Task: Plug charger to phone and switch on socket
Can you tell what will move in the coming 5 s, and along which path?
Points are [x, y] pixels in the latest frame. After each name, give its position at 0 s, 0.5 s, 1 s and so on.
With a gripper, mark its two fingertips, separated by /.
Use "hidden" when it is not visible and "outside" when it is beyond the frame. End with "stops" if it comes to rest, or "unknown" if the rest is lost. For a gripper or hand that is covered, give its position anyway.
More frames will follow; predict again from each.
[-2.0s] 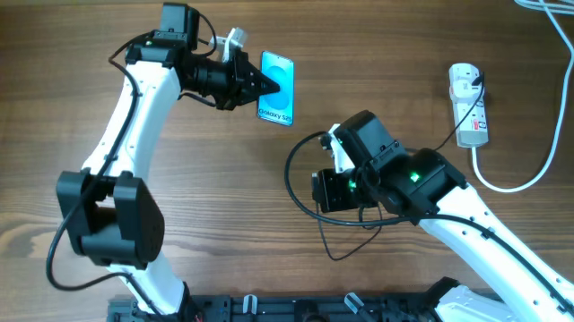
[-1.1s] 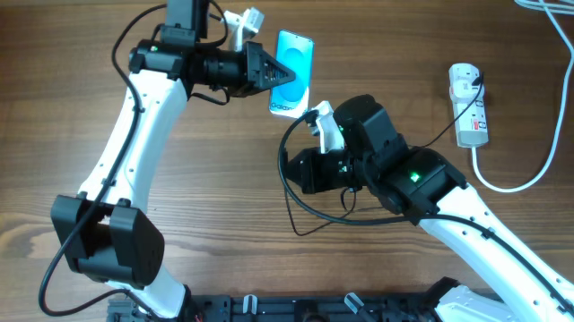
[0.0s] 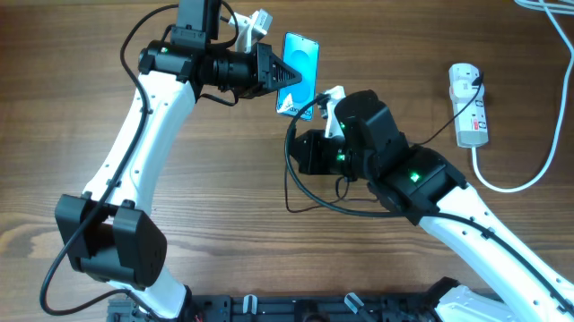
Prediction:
blue Galaxy smartphone: [298, 76] [301, 77] [304, 78] [305, 79] [303, 80] [302, 82] [293, 85] [284, 101] [297, 112] [305, 113] [305, 118]
robot's left gripper: [298, 79]/[299, 78] [302, 81]/[303, 80] [305, 82]/[306, 82] [305, 82]/[306, 82] [304, 85]/[305, 85] [303, 86]/[303, 86] [301, 89]/[302, 89] [279, 102]/[280, 102] [298, 105]/[299, 105] [306, 116]/[306, 115] [296, 122]/[311, 118]
robot's right gripper: [289, 146]/[290, 146] [288, 145]/[288, 145] [293, 144]/[293, 144] [292, 143]/[293, 143] [291, 143]/[292, 143] [290, 142]/[290, 143] [286, 133]/[297, 134] [328, 152]/[358, 161] [329, 146]/[368, 156] [328, 141]/[366, 151] [328, 141]/[366, 151]

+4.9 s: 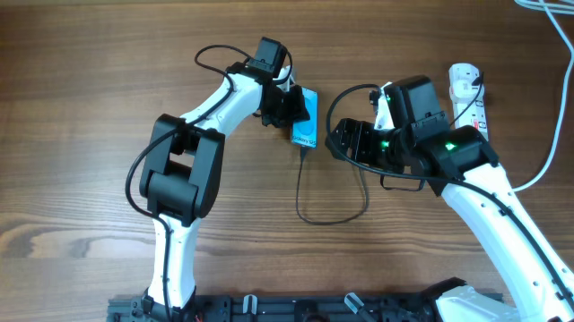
robot's left gripper: [301, 121]/[310, 118] [256, 128]/[293, 117] [119, 95]/[173, 71] [122, 118]/[176, 95] stops
robot's right gripper: [328, 141]/[366, 150] [334, 152]/[376, 162] [466, 112]/[507, 144] [519, 100]/[545, 137] [488, 105]/[512, 138] [484, 103]/[507, 136] [482, 101]/[506, 134] [481, 102]/[506, 135] [477, 105]/[504, 135] [484, 118]/[520, 154] [411, 178]/[449, 204]

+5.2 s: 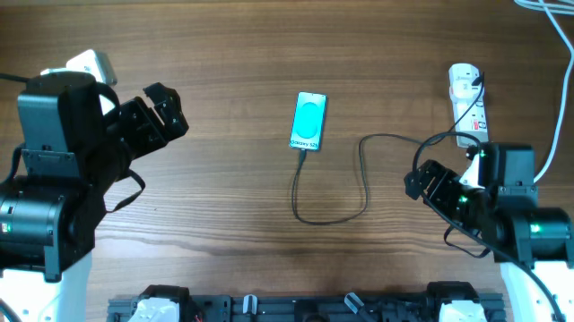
robot's left gripper: [123, 119]/[176, 96] [123, 119]/[176, 96] [123, 119]/[176, 96] [123, 119]/[176, 96] [123, 119]/[176, 96] [123, 119]/[176, 96] [123, 119]/[176, 96] [123, 119]/[176, 96] [121, 133]/[175, 109] [118, 207]/[171, 188] [144, 194]/[194, 191]
robot's right gripper: [408, 178]/[446, 204] [405, 167]/[444, 190] [413, 172]/[463, 166] [404, 166]/[452, 155] [405, 164]/[455, 156] [402, 168]/[452, 160] stops

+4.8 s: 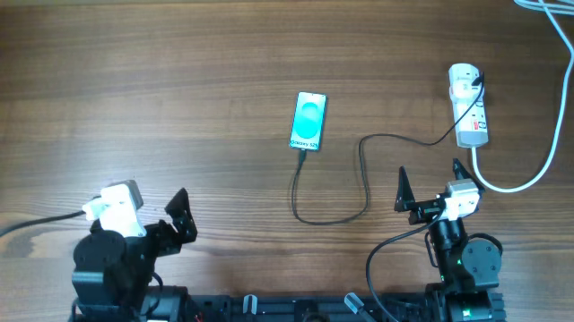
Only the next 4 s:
robot's left gripper: [134, 200]/[185, 190] [152, 182]/[200, 183] [148, 159]/[198, 163] [148, 172]/[195, 169] [143, 171]/[192, 170] stops

